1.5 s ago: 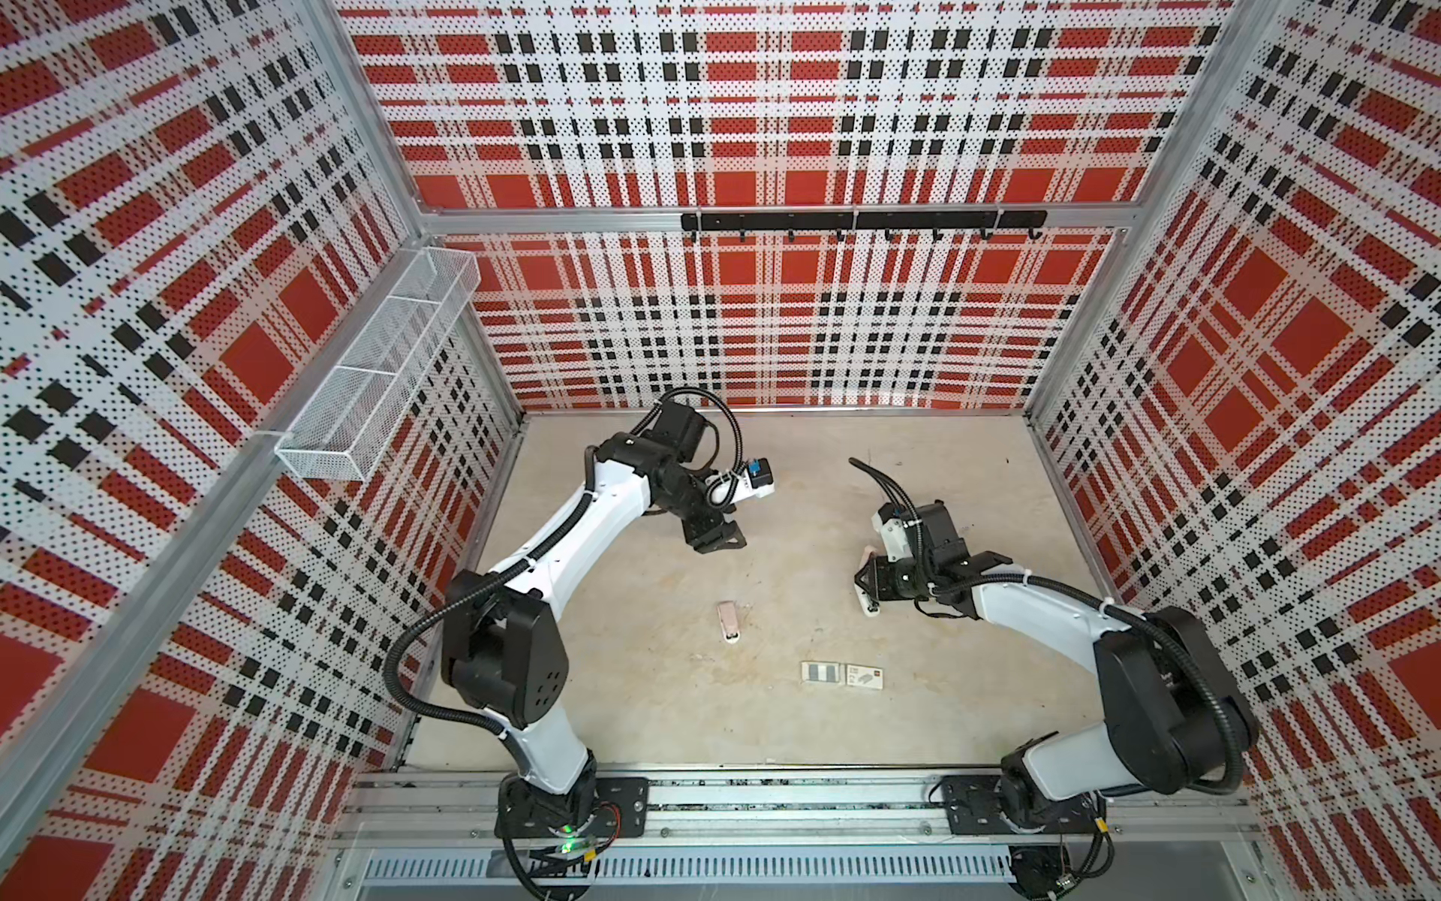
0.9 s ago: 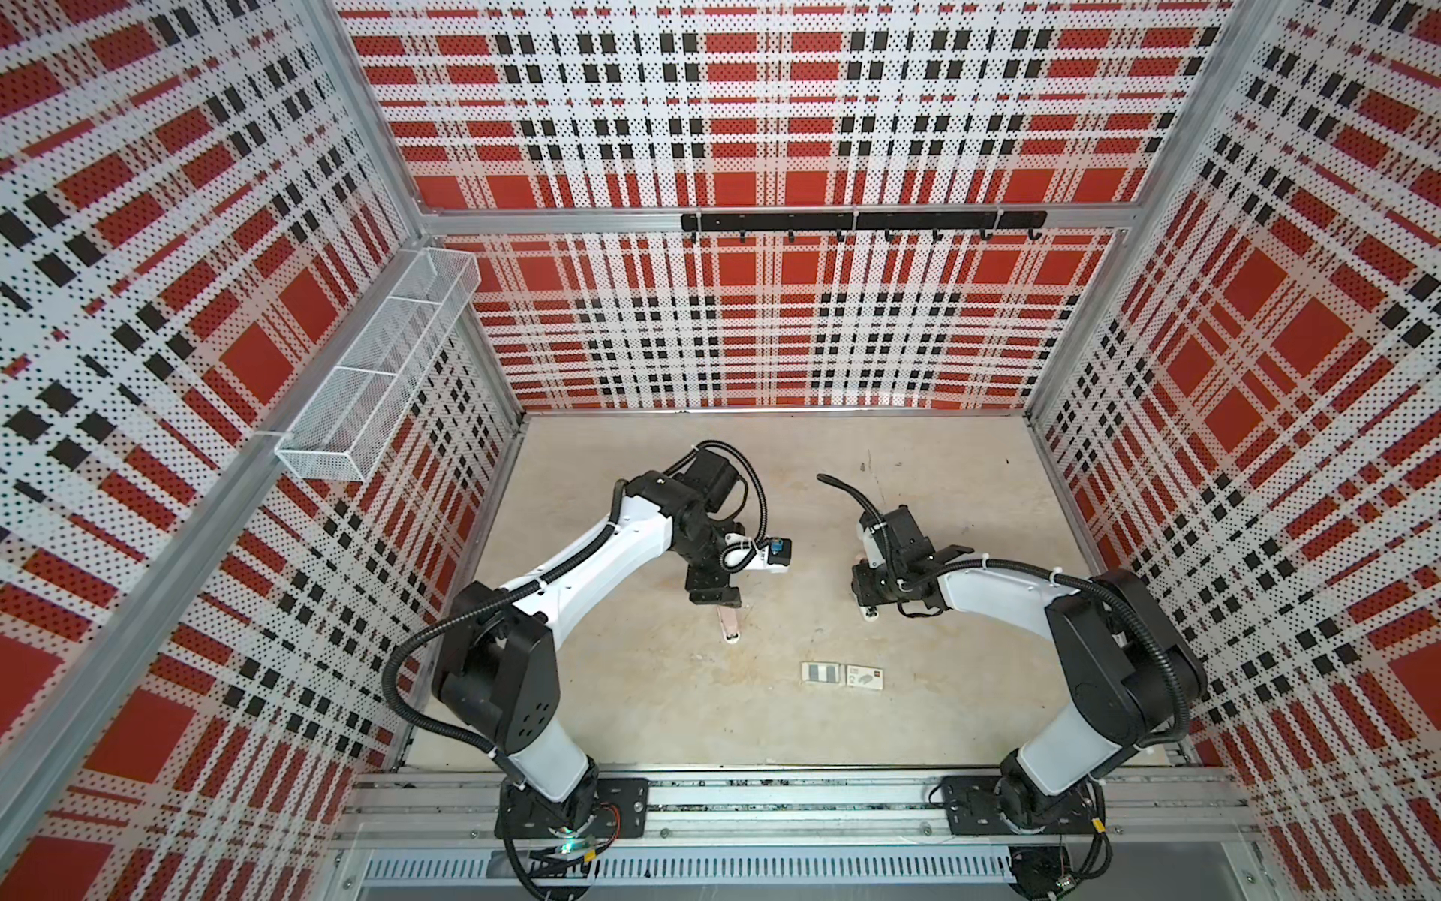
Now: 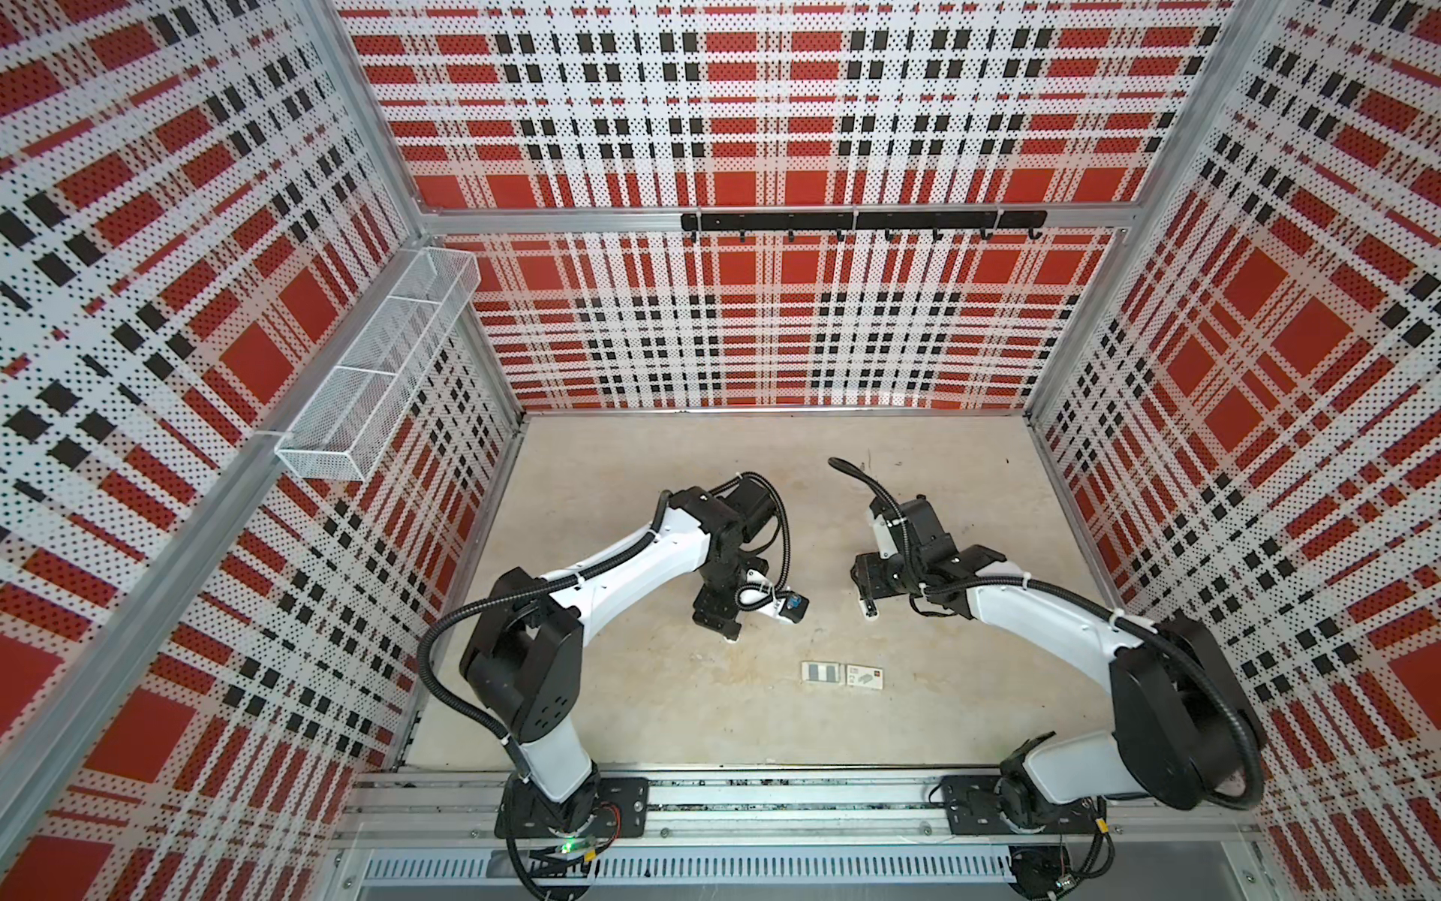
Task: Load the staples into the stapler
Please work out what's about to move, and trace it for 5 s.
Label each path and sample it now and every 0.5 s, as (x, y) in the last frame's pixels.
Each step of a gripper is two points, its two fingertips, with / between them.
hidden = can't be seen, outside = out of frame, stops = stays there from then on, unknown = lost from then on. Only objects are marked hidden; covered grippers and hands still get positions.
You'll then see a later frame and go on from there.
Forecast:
small pink stapler: (727, 622) (727, 622) (727, 622) (727, 619) (727, 617) (727, 615) (748, 597) (770, 585) (793, 593) stops
robot's left gripper: (753, 596)/(732, 636) (747, 607)/(723, 642) (743, 616)/(723, 644) (737, 615)/(723, 636) (739, 614)/(725, 635) (735, 617)/(728, 628) (742, 609)/(737, 620) (779, 575)/(777, 588) (797, 586)/(796, 599) stops
robot's right gripper: (851, 575)/(878, 570) (874, 585)/(903, 580) (903, 612)/(933, 611) (900, 613)/(931, 612) (897, 610)/(927, 610) (894, 608)/(923, 607) (877, 609)/(904, 609) (837, 594)/(858, 595) (815, 605)/(830, 606) stops

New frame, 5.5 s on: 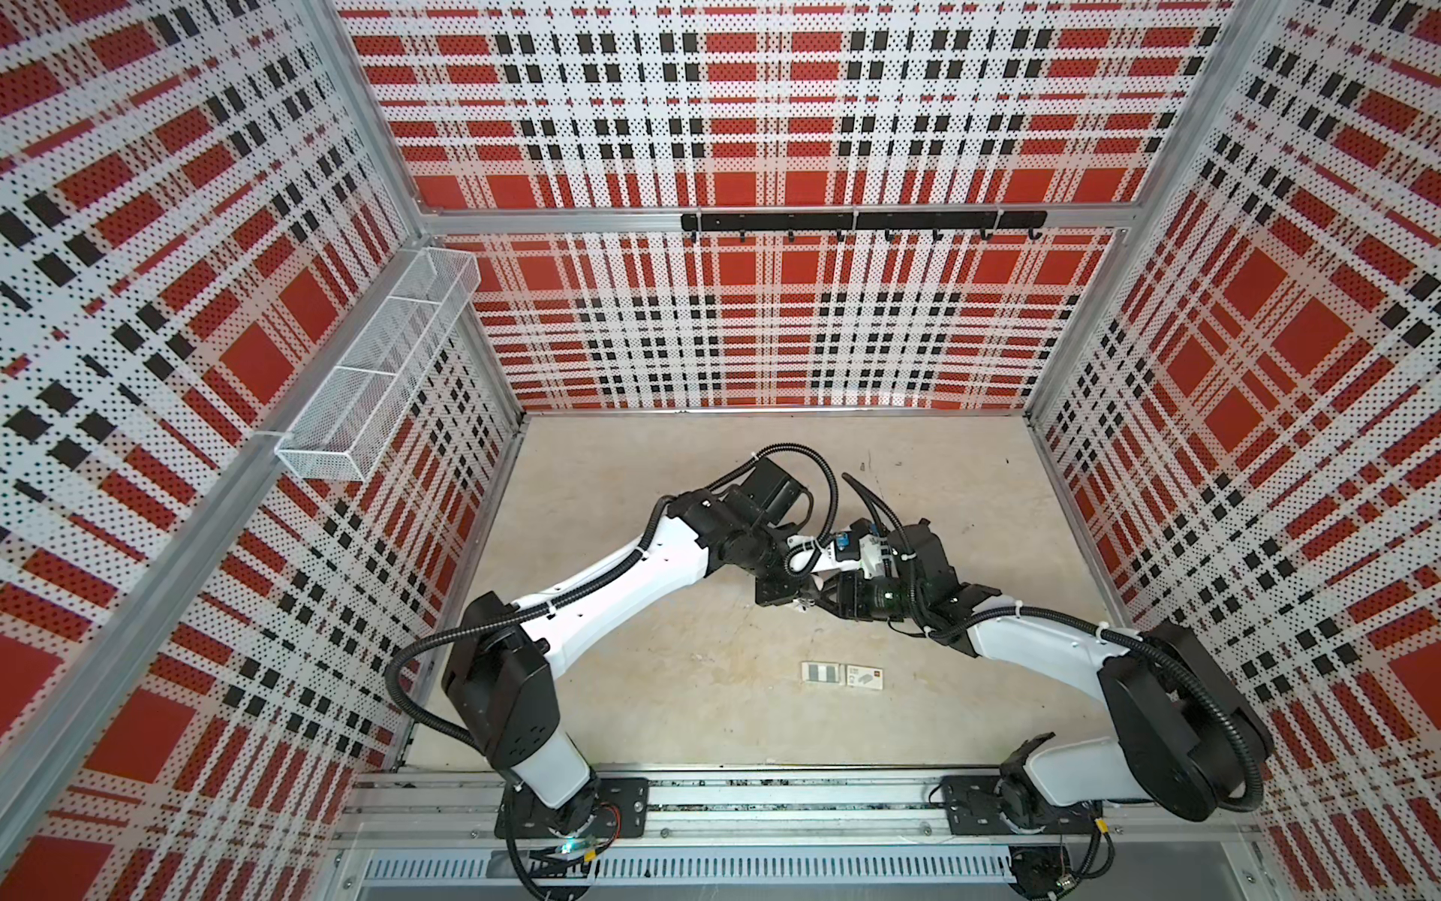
robot's left gripper: (817, 582)/(817, 595) (825, 575)/(826, 588) (795, 560)/(797, 571) (811, 560)/(810, 568) (817, 574)/(815, 582) (818, 572)/(816, 579) (816, 571)/(814, 578) (815, 566)/(811, 580) (797, 545)/(796, 561) (730, 501)/(743, 521) (679, 487)/(699, 507)

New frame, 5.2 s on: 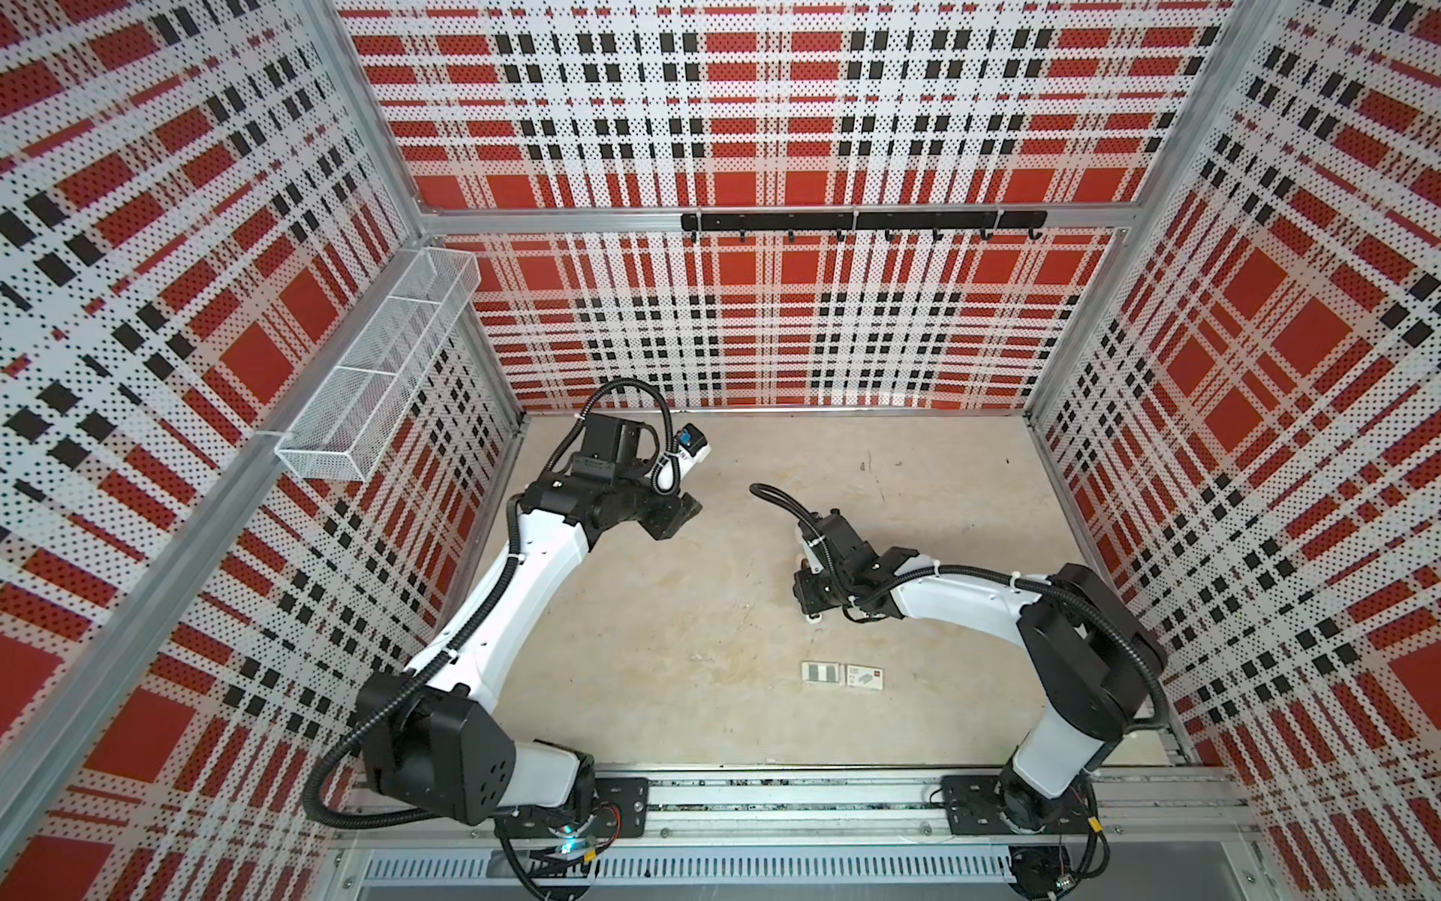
robot's left gripper: (678, 488)/(699, 509) (679, 486)/(700, 506) (683, 488)/(704, 509) (682, 487)/(703, 508) (699, 495)/(719, 517) (709, 498)/(728, 519) stops
robot's right gripper: (795, 591)/(808, 587) (796, 594)/(809, 591) (793, 596)/(812, 591) (803, 581)/(823, 576) (830, 646)/(845, 643) (822, 677)/(834, 674) stops

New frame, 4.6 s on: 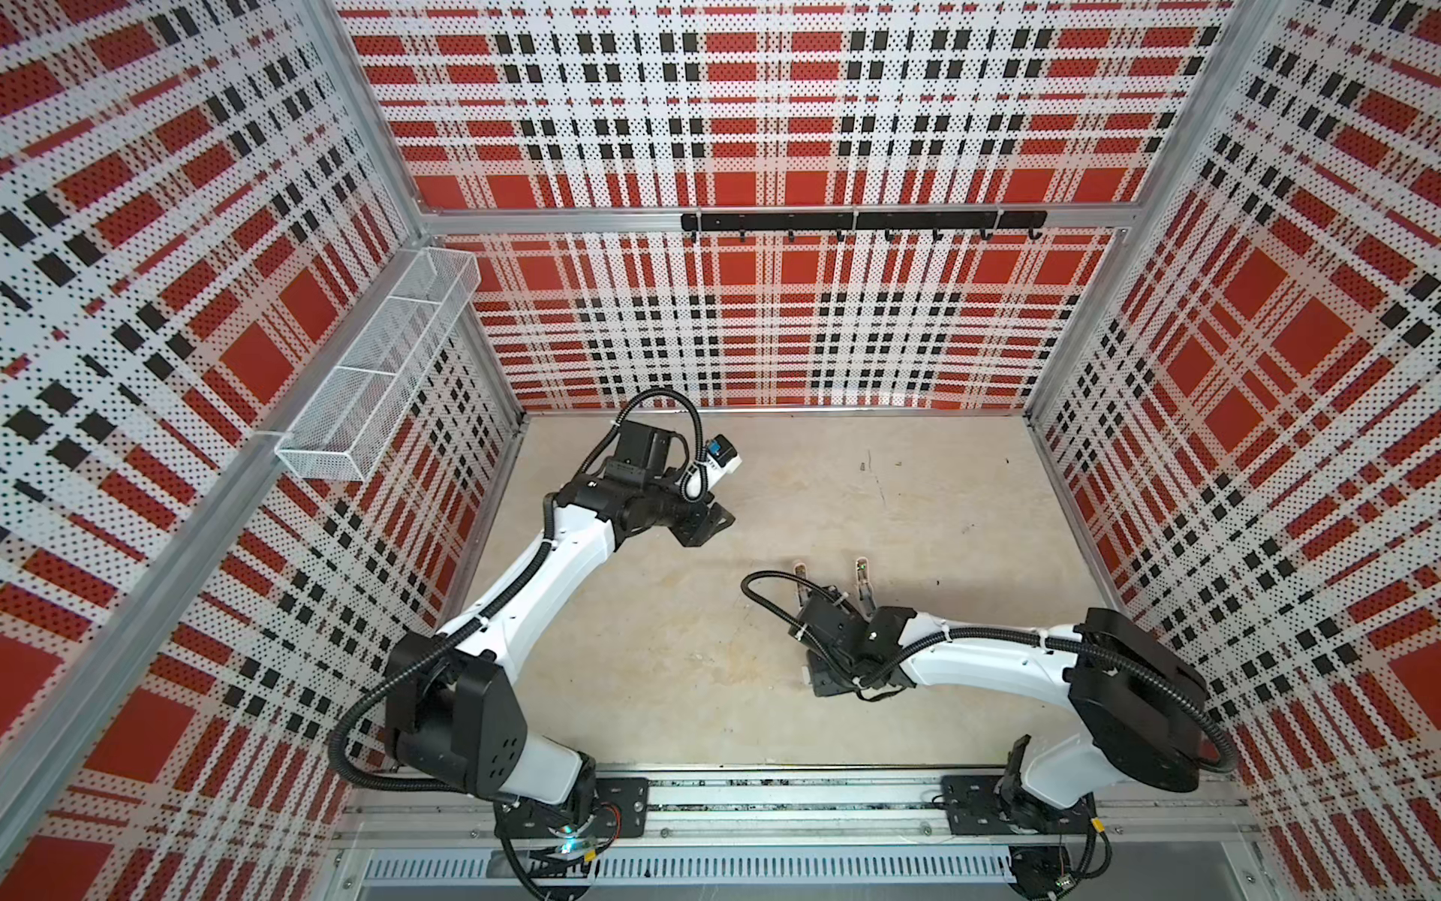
robot's right gripper: (823, 675)/(836, 672) (824, 672)/(837, 669) (824, 672)/(838, 669) (825, 673)/(838, 670) (827, 672)/(835, 671) (824, 668)/(830, 666) (824, 666)/(830, 665) (822, 663)/(827, 661) (824, 644)/(829, 642) (849, 596)/(855, 594) (867, 590)/(873, 589)

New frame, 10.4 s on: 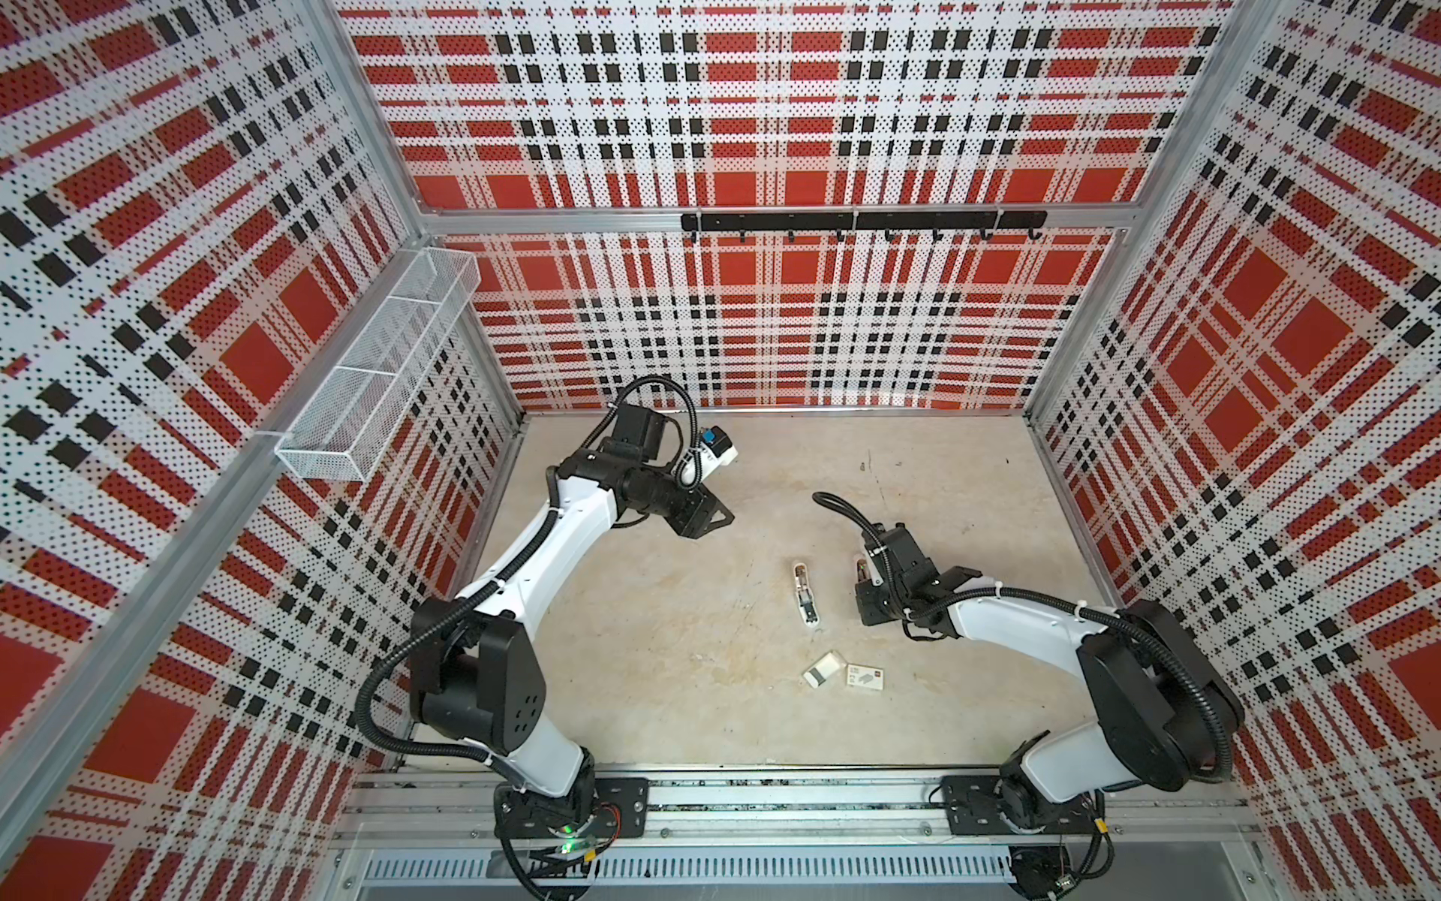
robot's right gripper: (866, 597)/(871, 596) (866, 597)/(871, 596) (866, 597)/(872, 596) (865, 598)/(874, 596) (864, 599)/(876, 597) (858, 593)/(872, 589) (848, 588)/(862, 584) (848, 591)/(863, 587) (852, 598)/(866, 594) (852, 588)/(865, 585) (836, 658)/(844, 654)

